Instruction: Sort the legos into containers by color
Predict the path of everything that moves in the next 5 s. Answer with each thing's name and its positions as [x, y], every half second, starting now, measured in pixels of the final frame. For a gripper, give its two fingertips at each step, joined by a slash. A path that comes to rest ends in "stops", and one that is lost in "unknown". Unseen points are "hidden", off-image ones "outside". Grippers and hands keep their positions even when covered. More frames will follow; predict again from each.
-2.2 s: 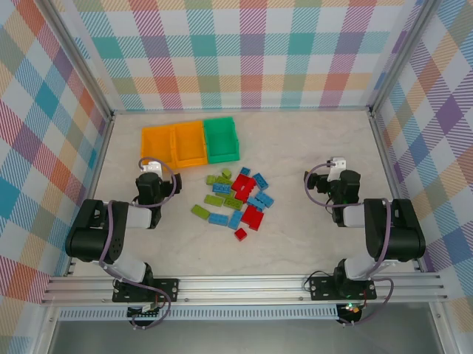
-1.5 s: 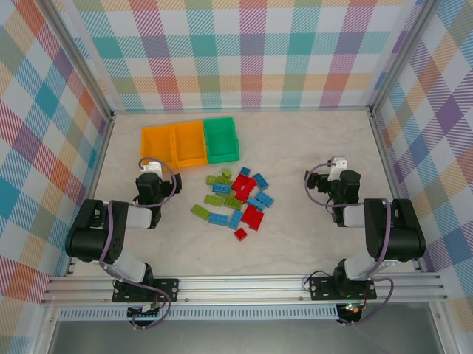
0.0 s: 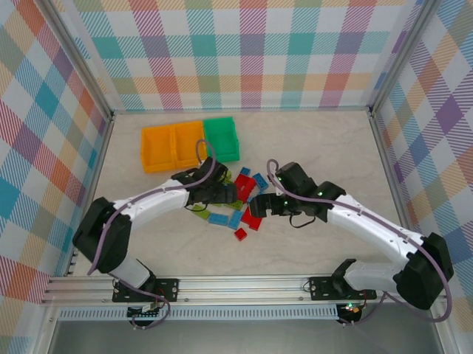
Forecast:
small blue brick: [245, 172] [245, 172] [245, 172] [245, 172] [245, 172] [245, 172] hidden [245, 172] [246, 172] [256, 171] [258, 170]
robot's left gripper: [205, 194]/[230, 194] [207, 188]/[230, 191] [212, 188]/[227, 190] [179, 156]/[195, 153] [150, 151]/[166, 141] [157, 137]/[178, 126] [172, 177]/[194, 196] [186, 189]/[201, 213] [188, 187]/[203, 212] [189, 188]/[203, 213] [187, 185]/[203, 209]
robot's right gripper: [253, 209]/[277, 206] [258, 209]/[282, 206] [258, 208]/[282, 205] [256, 203]/[279, 201] [259, 204]/[282, 202] [250, 197]/[274, 193] [223, 174]/[236, 168] [226, 172]/[234, 169] [222, 175]/[232, 171] [224, 172]/[229, 170] [223, 152]/[227, 150]

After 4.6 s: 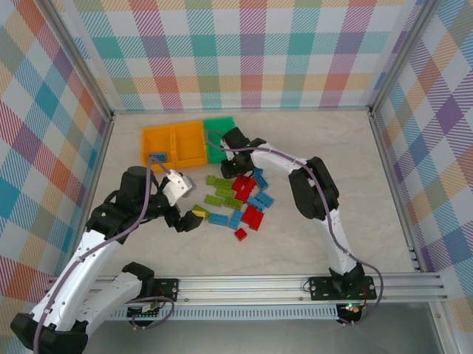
robot's left gripper: [189, 189]/[204, 213] [184, 183]/[202, 206] [178, 181]/[198, 201] [177, 172]/[202, 180] [228, 176]/[238, 177] [239, 172]/[244, 173] [239, 176]/[241, 177] [237, 178]/[241, 179] [239, 175]/[250, 177] [234, 179]/[247, 183] [232, 177]/[242, 180]
robot's right gripper: [226, 174]/[231, 172] [219, 141]/[224, 139] [215, 143]/[224, 140] [232, 155]/[245, 148] [257, 204]/[278, 195] [261, 208]/[283, 200] stops

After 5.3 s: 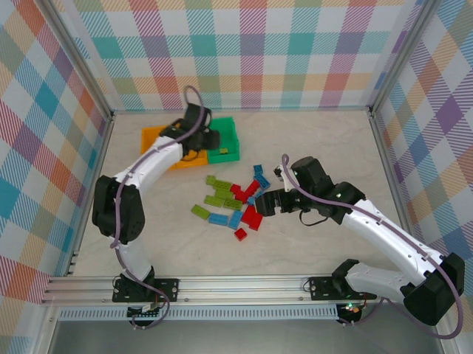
small blue brick: [258, 170] [258, 170] [258, 170] [258, 170] hidden hidden hidden hidden [154, 147] hidden hidden
robot's left gripper: [204, 140]/[215, 140] [183, 139]/[199, 136] [205, 130]/[229, 137] [206, 193]/[214, 226] [202, 198]/[207, 230] [199, 188]/[208, 219] [147, 149]/[176, 156] [125, 153]/[156, 151] [125, 153]/[156, 151] [126, 154]/[157, 151] [152, 157]/[180, 157]
robot's right gripper: [257, 205]/[279, 199] [258, 203]/[280, 197] [264, 187]/[289, 186] [253, 167]/[272, 167] [252, 165]/[262, 165] [254, 166]/[259, 166] [199, 143]/[204, 142] [173, 147]/[177, 145] [160, 141]/[173, 134] [173, 157]/[187, 144] [219, 158]/[234, 140]

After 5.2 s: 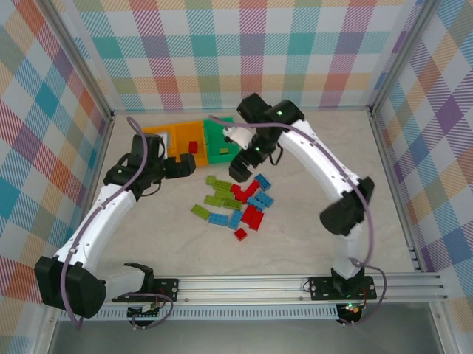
small green brick: [211, 180] [211, 180] [211, 180] [208, 177] hidden [225, 134] stops
long red brick: [252, 187] [252, 187] [252, 187] [252, 187] [252, 187] [252, 187] [252, 187] [251, 188] hidden hidden [193, 150]
robot's left gripper: [164, 165]/[191, 162] [193, 177]/[215, 174] [203, 176]/[216, 175] [206, 172]/[212, 171] [217, 126]/[223, 126] [218, 121]/[230, 121] [245, 168]/[256, 174] [247, 184]/[256, 189] [251, 186]/[255, 189] [219, 132]/[224, 133] [189, 134]/[197, 133]
robot's right gripper: [237, 176]/[253, 156] [261, 203]/[282, 188] [261, 200]/[284, 187] [260, 192]/[284, 181] [265, 186]/[291, 176] [270, 186]/[297, 178] [273, 186]/[298, 183] [275, 188]/[300, 185] [275, 187]/[300, 185] [275, 188]/[300, 186] [277, 190]/[302, 188]

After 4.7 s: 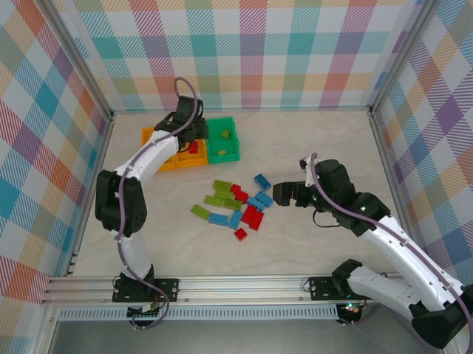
small red brick: [193, 148] [184, 142] hidden hidden [184, 142] stops
long blue brick: [262, 182] [262, 182] [262, 182] [262, 182] [261, 180] [258, 174] hidden [154, 148] stops
robot's left gripper: [197, 128]/[202, 127] [188, 131]/[198, 129] [220, 135]/[231, 133] [248, 181]/[264, 174] [253, 182]/[266, 178] [256, 182]/[261, 181] [228, 138]/[235, 137] [154, 140]/[160, 137] [146, 143]/[156, 136] [172, 137]/[186, 136] [186, 203]/[195, 227]
robot's right gripper: [276, 189]/[301, 186] [277, 190]/[302, 188] [277, 187]/[302, 185] [277, 188]/[303, 187] [279, 189]/[305, 188] [279, 190]/[304, 189] [270, 191]/[293, 187] [269, 191]/[292, 187] [269, 191]/[291, 188] [246, 186]/[267, 181] [212, 185]/[231, 175]

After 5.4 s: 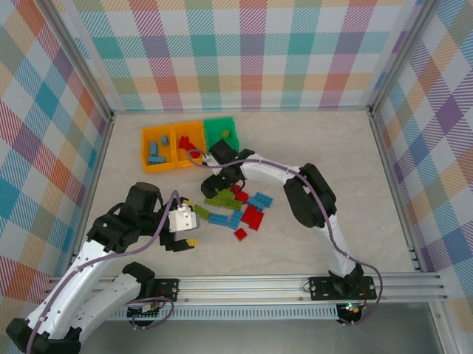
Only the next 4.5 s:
long green brick: [222, 185] [224, 187] [225, 187] hidden hidden [220, 138] stops
small red brick: [235, 189] [238, 190] [241, 192] [244, 192] [244, 192] [244, 192] [244, 192] [244, 192] [244, 192] hidden
robot's left gripper: [193, 210]/[196, 239] [196, 209]/[198, 240] [197, 207]/[200, 238] [198, 205]/[202, 236] [199, 203]/[203, 234] [193, 189]/[207, 216] [217, 177]/[241, 182] [232, 190]/[249, 184] [239, 196]/[250, 192] [240, 190]/[247, 188]
robot's right gripper: [207, 192]/[224, 180] [215, 187]/[223, 181] [222, 177]/[227, 172] [210, 140]/[216, 136] [211, 138]/[220, 131] [232, 153]/[254, 137] [262, 198]/[284, 189] [266, 207]/[290, 201] stops

